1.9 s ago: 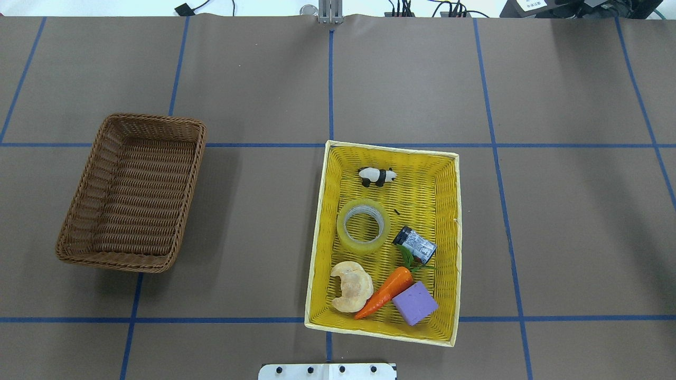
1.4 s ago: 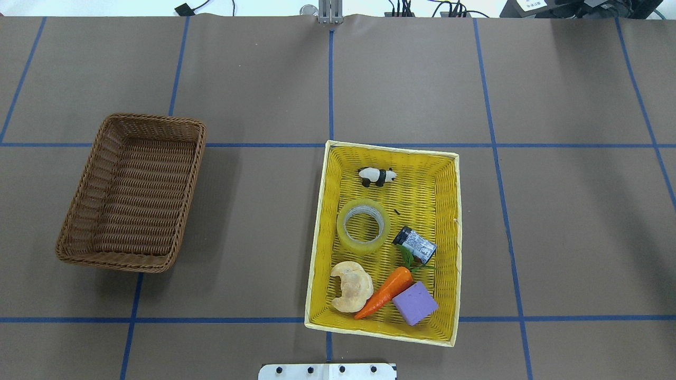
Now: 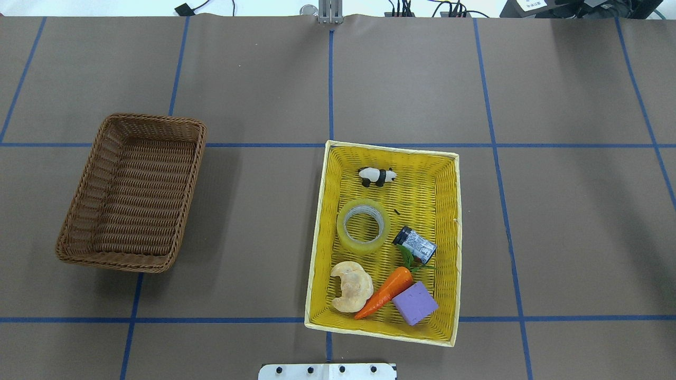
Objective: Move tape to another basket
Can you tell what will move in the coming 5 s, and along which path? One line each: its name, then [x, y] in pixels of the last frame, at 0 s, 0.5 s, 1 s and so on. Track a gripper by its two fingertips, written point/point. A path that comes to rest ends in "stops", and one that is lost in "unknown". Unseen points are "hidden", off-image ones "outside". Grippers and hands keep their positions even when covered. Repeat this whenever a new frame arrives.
yellow tape roll: [362, 226] [362, 226] [362, 226] [362, 226] [362, 226] [362, 226] [362, 226] [362, 226] [362, 226] [362, 226] [366, 210]
robot's right gripper: outside outside outside outside [600, 156]/[632, 140] [477, 200]/[510, 182] [390, 228]/[424, 205] [369, 226]/[398, 204] [368, 222]/[395, 201] [373, 221]/[392, 207] [380, 205]/[387, 201]

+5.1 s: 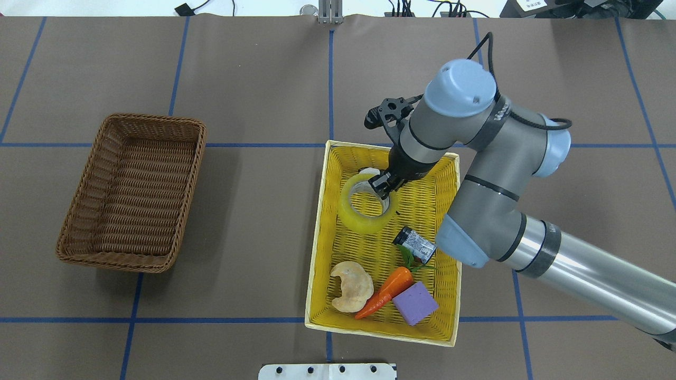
yellow tape roll: [368, 203] [349, 185] [331, 169] [321, 156] [312, 154] [304, 157] [304, 169] [301, 177] [294, 183] [282, 181] [260, 169]
robot's left gripper: outside outside [4, 123]/[33, 118] [94, 126]/[119, 111] [172, 141]/[191, 112] [252, 158]/[259, 115] [266, 166]/[266, 118] [279, 181]/[276, 136] [288, 182]/[285, 143] [292, 175]/[291, 162] [278, 163]/[276, 152]
robot's right gripper: [381, 196]/[388, 192] [367, 181]/[375, 180] [348, 173]/[356, 174] [338, 162]/[346, 165] [328, 164]/[333, 169] [317, 168]/[321, 175] [317, 188]/[319, 196] [309, 192]/[312, 200] [303, 199]/[306, 207] [297, 196]/[302, 212] [320, 159]/[326, 195]

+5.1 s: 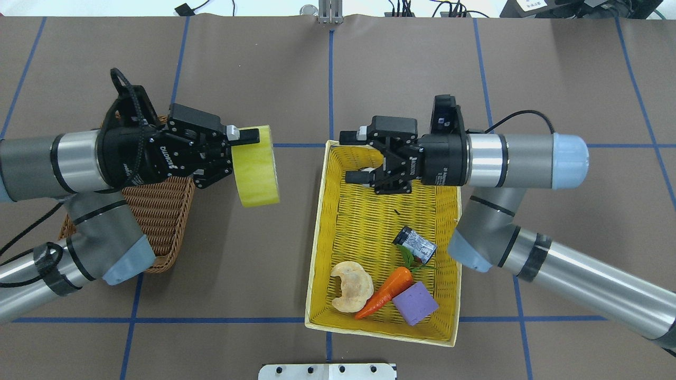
yellow tape roll: [255, 166] [199, 136] [144, 118] [113, 125] [116, 157] [119, 176] [126, 177] [129, 180] [132, 183] [135, 184] [138, 185]
robot's left gripper: [264, 150]/[261, 139] [209, 127]/[209, 120] [147, 101]/[150, 97] [131, 115]/[137, 113] [140, 161]/[150, 160] [145, 174]/[154, 174] [149, 176]/[159, 176] [155, 181]/[164, 181] [155, 184]/[164, 184] [155, 186]/[165, 186] [148, 184]/[175, 184]
robot's right gripper: [338, 141]/[344, 177] [438, 119]/[449, 132] [535, 123]/[555, 119] [592, 117]/[616, 107] [617, 124]/[643, 113] [632, 126]/[660, 114] [645, 119]/[675, 105] stops

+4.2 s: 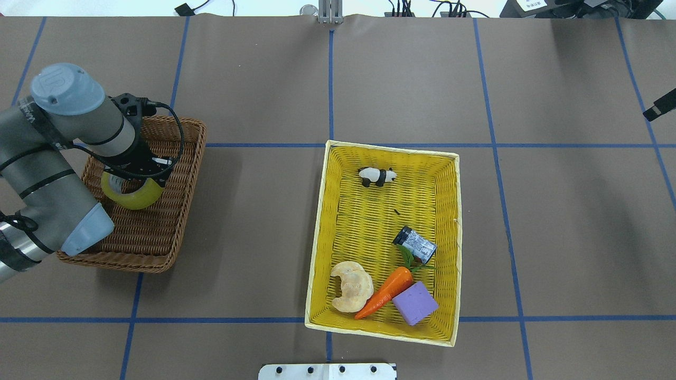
robot's left gripper: [155, 184]/[164, 184] [155, 186]/[166, 186] [142, 179]/[177, 180] [76, 147]/[120, 156] outside outside outside outside outside outside outside
robot's right gripper: [647, 117]/outside [647, 118]/outside [654, 114]/outside outside outside outside outside outside outside stops

